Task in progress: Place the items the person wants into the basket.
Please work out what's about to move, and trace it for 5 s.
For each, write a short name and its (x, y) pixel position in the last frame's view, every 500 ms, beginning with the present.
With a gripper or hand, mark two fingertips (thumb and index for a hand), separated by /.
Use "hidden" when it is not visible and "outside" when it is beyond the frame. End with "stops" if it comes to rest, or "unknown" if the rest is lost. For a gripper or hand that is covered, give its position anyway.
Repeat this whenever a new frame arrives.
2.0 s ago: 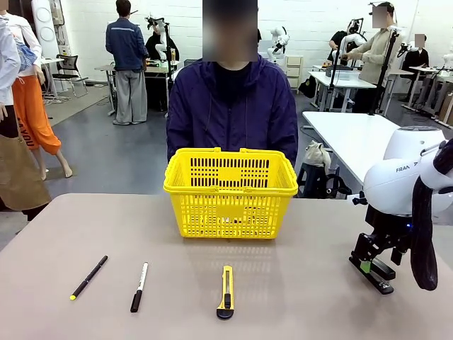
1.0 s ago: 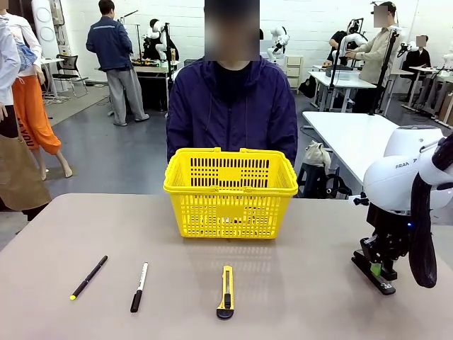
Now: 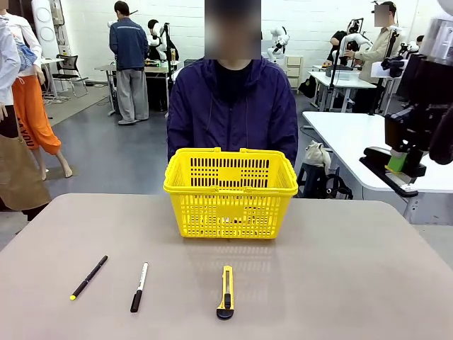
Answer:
black stapler: (391, 171) (390, 171) (346, 159) (269, 141) (248, 151) (243, 167) (248, 179) (249, 188) (251, 196) (251, 226) (251, 226)
robot's right gripper: (411, 169)/(397, 170) (410, 167)/(396, 168) (401, 162)/(388, 164) (284, 132)/(276, 135) (247, 148)/(242, 152) (253, 161)/(249, 166) (259, 174)/(255, 178) (260, 182)/(256, 187) (262, 180)/(252, 192) (262, 179)/(253, 191) (262, 174)/(252, 187)

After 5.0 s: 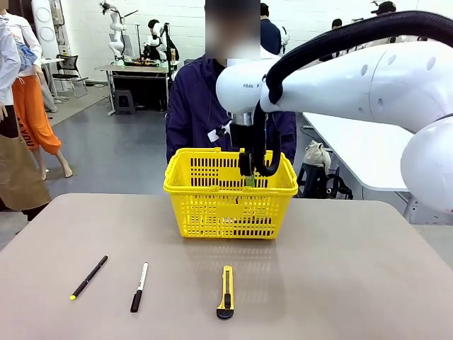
person's hand: outside outside outside outside outside outside outside outside outside (190, 101)/(184, 106) (220, 149)/(217, 166)
robot's right gripper: (262, 174)/(252, 187) (314, 119)/(295, 132) (398, 160)/(372, 171) (412, 178)/(384, 184) (411, 178)/(384, 184) (411, 178)/(384, 184) (411, 178)/(384, 184) (412, 177)/(385, 184) (449, 155)/(449, 169) outside outside

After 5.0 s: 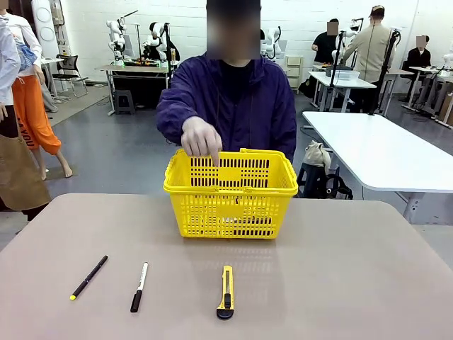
person's hand: (220, 149)/(217, 166) (231, 193)/(229, 219) (230, 192)/(229, 218) (225, 189)/(225, 213) (224, 187)/(224, 211) (223, 187)/(223, 211) (227, 189)/(226, 213) stops
robot's left gripper: outside outside outside outside outside outside (10, 115)/outside (99, 193)/(68, 165) (137, 214)/(94, 198) (139, 208)/(95, 196) (141, 210)/(97, 198)

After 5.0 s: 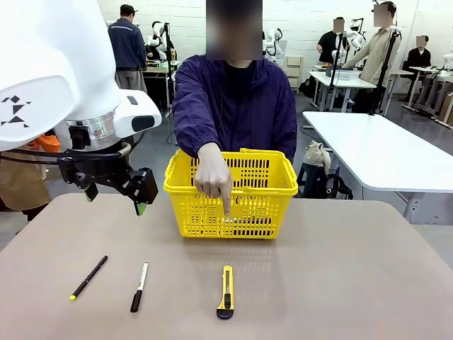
robot's left gripper: (141, 210)/(97, 198) (160, 217)/(117, 207) (214, 268)/(171, 265) (250, 286)/(208, 283) (250, 286)/(209, 283) (250, 287)/(210, 284) (252, 288)/(213, 286) (247, 290)/(210, 288) (248, 294)/(211, 292) (237, 298)/(221, 297) (232, 296)/(229, 296)

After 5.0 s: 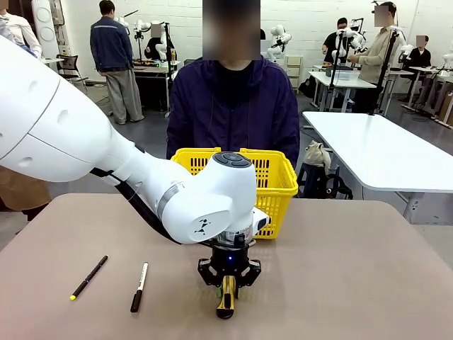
yellow utility knife: (227, 293) (228, 293) (225, 282) (224, 261) (224, 237) (221, 212) (214, 182) (204, 149) (207, 148) (207, 149) (211, 160)
robot's left gripper: (232, 296)/(229, 296) (236, 295)/(225, 295) (239, 291)/(227, 288) (231, 242)/(218, 239) (235, 232)/(222, 229) (237, 228)/(224, 225) (213, 169)/(205, 166) (210, 154)/(203, 151) (214, 153)/(207, 150) (214, 154)/(207, 151) (218, 168)/(213, 164)

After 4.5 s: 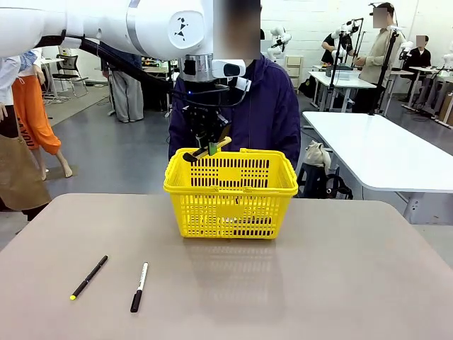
yellow utility knife: (207, 149) (211, 160) (214, 171) (221, 178) (221, 188) (221, 197) (220, 217) (220, 222) stops
robot's left gripper: (214, 154)/(207, 151) (218, 168)/(213, 164) (218, 177)/(214, 173) (224, 184)/(221, 180) (225, 195)/(222, 191) (227, 203)/(218, 191) (227, 202)/(219, 191) (228, 201)/(217, 187) (223, 179)/(210, 165) (187, 149)/(170, 137) (157, 164)/(139, 150)

